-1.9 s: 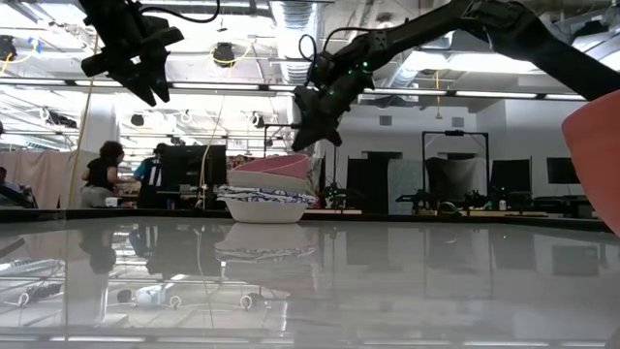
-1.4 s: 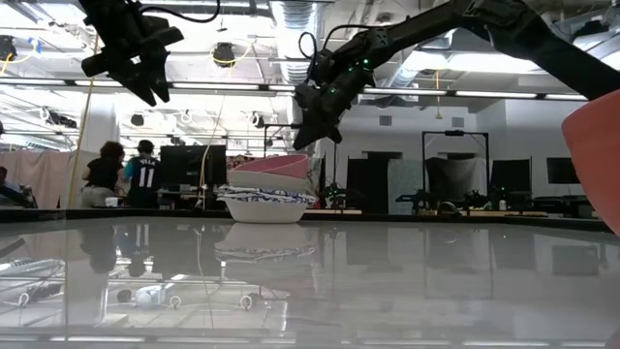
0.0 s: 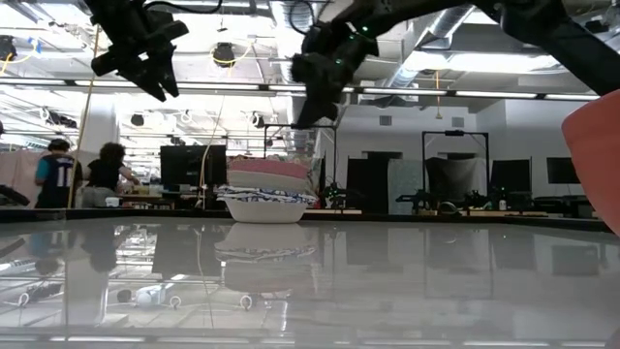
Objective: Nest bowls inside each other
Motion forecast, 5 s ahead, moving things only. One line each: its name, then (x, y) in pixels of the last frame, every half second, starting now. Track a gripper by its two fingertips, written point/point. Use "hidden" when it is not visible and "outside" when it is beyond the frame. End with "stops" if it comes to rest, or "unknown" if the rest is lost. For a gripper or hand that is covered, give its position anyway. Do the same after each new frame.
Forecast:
robot's left gripper: (167, 100)/(177, 97) (167, 100)/(177, 97) (167, 100)/(177, 97) (167, 100)/(177, 97) (167, 101)/(177, 97) (172, 99)/(182, 94) (195, 83)/(204, 76) stops
robot's right gripper: (299, 126)/(299, 126) (277, 149)/(277, 149) (280, 156)/(280, 156) (282, 162)/(282, 162) (284, 147)/(284, 147) (340, 42)/(340, 43) outside outside outside outside (472, 3)/(472, 4)

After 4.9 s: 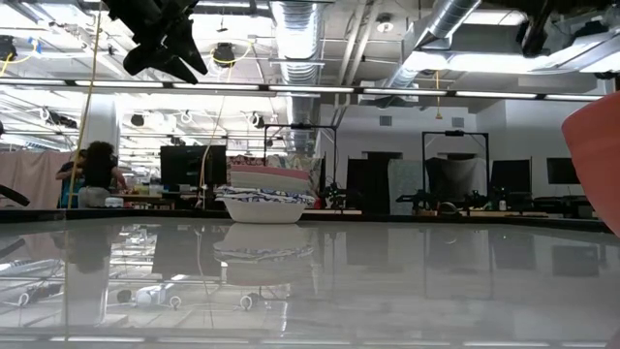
robot's left gripper: (198, 82)/(206, 74) (198, 82)/(206, 74) (197, 84)/(205, 76) (194, 92)/(203, 84) stops
robot's right gripper: outside (476, 7)/(475, 8) (488, 22)/(488, 23) (539, 82)/(539, 83) outside outside outside outside outside outside outside

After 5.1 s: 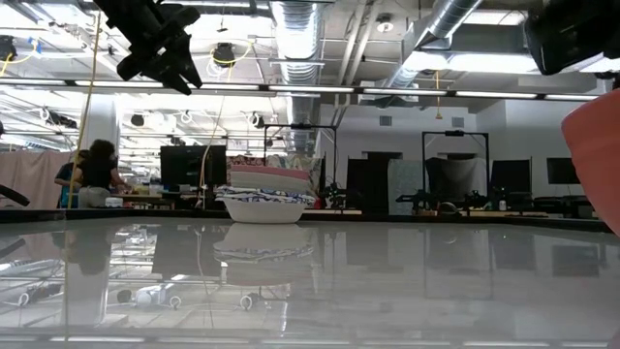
coral red bowl: (616, 162) (616, 162) (616, 162) (616, 162) (616, 162) (616, 162) (618, 162) (618, 149) (617, 143) (603, 172) (565, 174)
robot's right gripper: outside outside outside outside outside outside outside outside outside outside (563, 222)/(561, 223)

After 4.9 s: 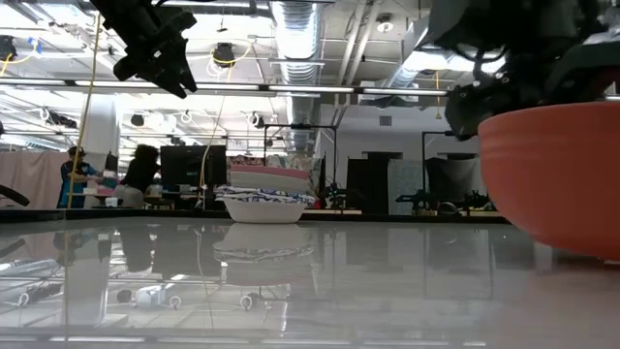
coral red bowl: (579, 179) (507, 151) (434, 123) (371, 98) (337, 93) (294, 101) (272, 122) (273, 138) (272, 152) (268, 159) (268, 161)
robot's right gripper: (578, 223)/(575, 224) (516, 217)/(514, 218) (431, 183)/(431, 184) (364, 127)/(364, 129) (334, 115)/(335, 116) (296, 119)/(296, 120) (285, 143)/(286, 144) (290, 147)/(291, 148) (289, 162)/(291, 163) (285, 186)/(287, 187) (287, 187)/(292, 190)

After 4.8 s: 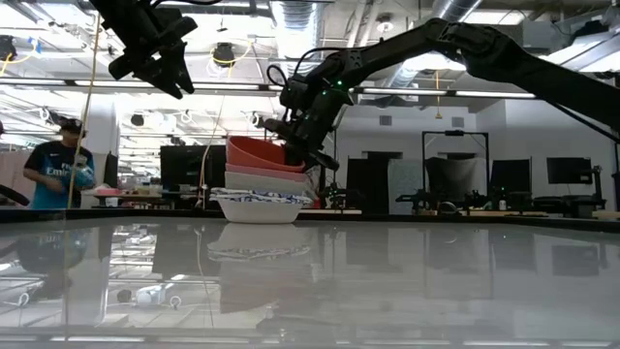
coral red bowl: (265, 160) (271, 162) (277, 165) (275, 164) (277, 161) (275, 161) (274, 162) (274, 162) (273, 164) (272, 167) (271, 169)
robot's right gripper: (288, 187)/(290, 188) (285, 184)/(294, 189) (280, 168)/(291, 175) (281, 164)/(291, 171) (283, 146)/(291, 154) (279, 133)/(290, 143) (291, 96)/(292, 98) (284, 117)/(284, 117) (285, 135)/(285, 135) (284, 145)/(284, 145) (286, 157)/(286, 157)

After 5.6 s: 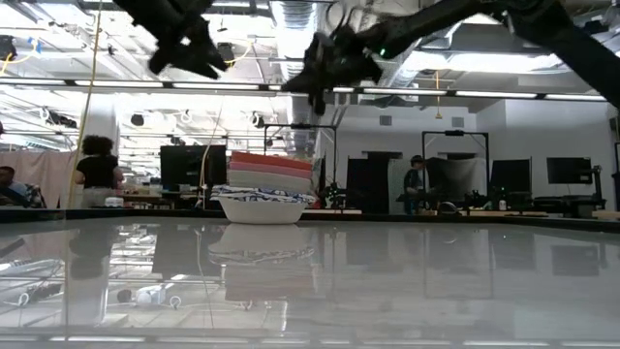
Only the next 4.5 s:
robot's left gripper: (215, 78)/(223, 71) (261, 108)/(261, 107) (248, 138)/(248, 138) (242, 148)/(242, 148) (250, 91)/(250, 91) outside outside outside (207, 10)/(207, 10) (197, 54)/(197, 54)
robot's right gripper: (279, 86)/(279, 87) outside outside outside outside outside outside outside outside (483, 28)/(483, 28)

